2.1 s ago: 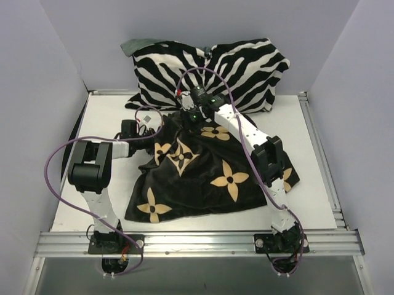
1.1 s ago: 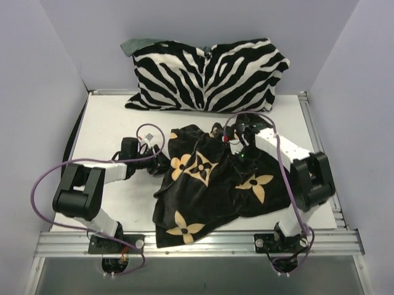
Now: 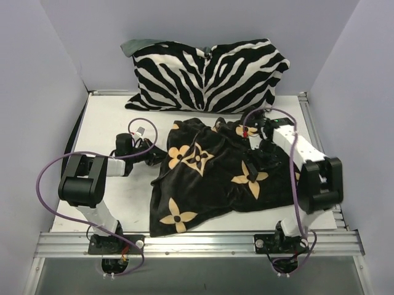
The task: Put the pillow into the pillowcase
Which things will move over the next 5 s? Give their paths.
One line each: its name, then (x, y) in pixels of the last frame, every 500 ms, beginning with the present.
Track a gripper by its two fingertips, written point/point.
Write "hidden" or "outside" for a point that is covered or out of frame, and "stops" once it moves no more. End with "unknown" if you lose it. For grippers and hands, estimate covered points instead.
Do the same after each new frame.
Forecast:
black flower-patterned pillowcase: (219, 171) (213, 159) (218, 164) (216, 168) (220, 169) (222, 169) (220, 170) (220, 172) (220, 173) (217, 172) (224, 178)
robot's left gripper: (171, 155)/(171, 155) (161, 149)/(164, 144) (167, 164)/(171, 158) (173, 157)/(173, 157) stops
robot's right gripper: (252, 181)/(267, 176) (237, 148)/(251, 145) (245, 175)/(257, 172) (220, 172)/(221, 172) (233, 168)/(240, 165) (257, 186)/(261, 184) (238, 182)/(238, 182) (233, 177)/(240, 174) (237, 164)/(242, 163) (194, 157)/(194, 157) (215, 152)/(226, 149)

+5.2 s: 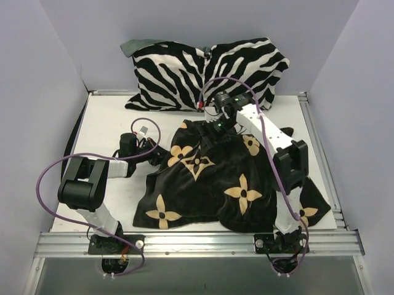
black flower-patterned pillowcase: (227, 181) (229, 181) (229, 181) (223, 180) (184, 150) (158, 95) (222, 120) (229, 139) (217, 152) (205, 165) (198, 170)
white and yellow pillow: hidden hidden hidden hidden hidden (165, 70) (227, 129) (236, 153) (229, 159) (222, 166) (216, 168)
robot's left gripper: (175, 155)/(175, 155) (176, 153)/(176, 153) (176, 154)/(176, 154) (175, 154)/(175, 154) (151, 110)/(151, 110) (144, 64)/(144, 64) (244, 170)/(245, 170) (209, 110)/(221, 115) (203, 129)/(204, 129) (150, 159)/(154, 160) (168, 115)/(184, 124)
robot's right gripper: (202, 155)/(213, 152) (194, 157)/(204, 154) (207, 166)/(220, 163) (188, 155)/(188, 155) (157, 133)/(157, 133) (187, 87)/(187, 86) (266, 156)/(266, 156) (290, 169)/(290, 169) (286, 165)/(286, 165) (243, 146)/(249, 144) (289, 138)/(308, 139)

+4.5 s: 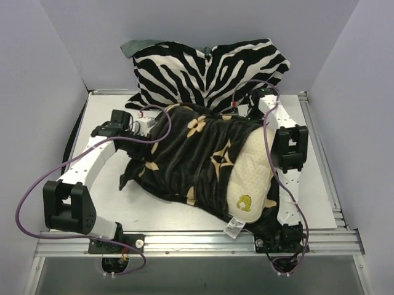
black flower-patterned pillowcase: (204, 166) (198, 170) (198, 170) (195, 170) (192, 166) (192, 163) (193, 162) (193, 162) (188, 156) (181, 163) (176, 172)
white and yellow pillow: (222, 166) (216, 168) (216, 168) (213, 167) (205, 164) (204, 162) (204, 162) (203, 162) hidden hidden hidden
robot's left gripper: (150, 159)/(154, 160) (168, 115)/(184, 124) (226, 133)/(238, 140) (235, 147)/(239, 149) (271, 147)/(271, 147) (239, 127)/(250, 136) (198, 142)/(210, 153) (209, 179)/(219, 192) (231, 189)/(231, 189) (241, 172)/(241, 175) (169, 138)/(180, 145)
robot's right gripper: (243, 146)/(249, 144) (289, 138)/(308, 139) (260, 159)/(267, 168) (251, 162)/(253, 165) (233, 153)/(234, 155) (242, 140)/(246, 155) (248, 164)/(257, 176) (237, 178)/(241, 184) (229, 170)/(229, 171) (214, 162)/(214, 163) (239, 148)/(246, 153)

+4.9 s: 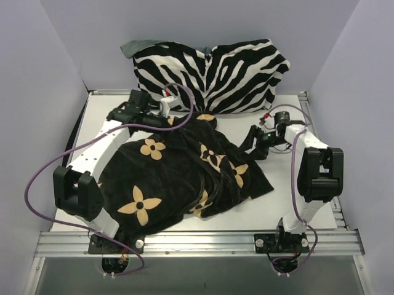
black flower-patterned pillowcase: (175, 172) (177, 169) (178, 165) (180, 162) (174, 158) (172, 155) (175, 155) (178, 155) (180, 153) (178, 150) (174, 148)
white and yellow pillow: hidden hidden hidden (186, 161) (181, 156) (178, 153) (180, 153) (181, 153) (182, 150) (183, 147) (183, 145)
robot's left gripper: (179, 140)/(188, 147) (151, 158)/(162, 162) (168, 128)/(178, 133) (181, 129)/(192, 140) (228, 154)/(234, 165) (205, 134)/(214, 139) (196, 132)/(211, 141) (219, 141)/(232, 155) (213, 139)/(216, 141) (207, 132)/(207, 132) (213, 128)/(213, 128)
robot's right gripper: (237, 152)/(244, 158) (231, 170)/(234, 171) (229, 190)/(231, 191) (242, 125)/(255, 127) (235, 143)/(236, 143) (259, 123)/(259, 123) (254, 146)/(265, 151) (242, 163)/(242, 163) (260, 161)/(260, 161) (262, 152)/(264, 153) (227, 145)/(228, 146)

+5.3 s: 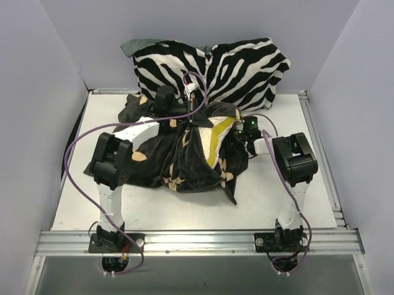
black flower-patterned pillowcase: (172, 147) (173, 147) (171, 146) (169, 146) (170, 148) (169, 151) (169, 152) (168, 152) (168, 154) (166, 156) (166, 156)
white and yellow pillow: (182, 144) (182, 143) (181, 142) (178, 142) (178, 144) (176, 148) (175, 149) (172, 149) (171, 151) stops
robot's left gripper: (214, 126)/(214, 126) (212, 124)/(212, 124) (213, 123)/(213, 123) (213, 124)/(213, 124) (205, 128)/(205, 128) (207, 137)/(207, 137) (207, 136)/(207, 136) (193, 144)/(193, 144) (203, 157)/(203, 157) (198, 153)/(198, 153) (201, 149)/(206, 149)
robot's right gripper: (208, 139)/(208, 140) (205, 142)/(205, 142) (206, 133)/(206, 133) (195, 148)/(195, 149) (248, 156)/(250, 157) (231, 145)/(243, 150) (217, 151)/(223, 153) (245, 142)/(245, 142) (220, 139)/(220, 139) (229, 141)/(229, 141) (234, 164)/(234, 164)

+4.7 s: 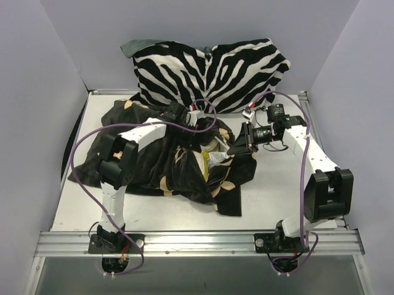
black flower-patterned pillowcase: (165, 156) (166, 156) (167, 156) (167, 155) (166, 154) (166, 153) (165, 150) (163, 146) (163, 149) (163, 149) (166, 152)
white and yellow pillow: (170, 152) (170, 152) (170, 152) (171, 152) (172, 152) (172, 150) (171, 147) (170, 143) (170, 145) (170, 145) hidden
robot's left gripper: (201, 151)/(201, 151) (203, 143)/(209, 145) (197, 148)/(205, 162) (207, 161)/(214, 180) (204, 170)/(204, 170) (207, 163)/(207, 163) (209, 153)/(209, 153) (210, 152)/(219, 156) (190, 132)/(201, 143) (186, 151)/(192, 153) (195, 141)/(195, 141)
robot's right gripper: (227, 154)/(227, 154) (235, 162)/(235, 162) (226, 136)/(226, 136) (226, 151)/(226, 151) (230, 149)/(232, 149) (221, 162)/(228, 168) (220, 167)/(220, 167) (223, 152)/(223, 152) (218, 156)/(218, 156) (214, 159)/(214, 159) (196, 152)/(196, 152)

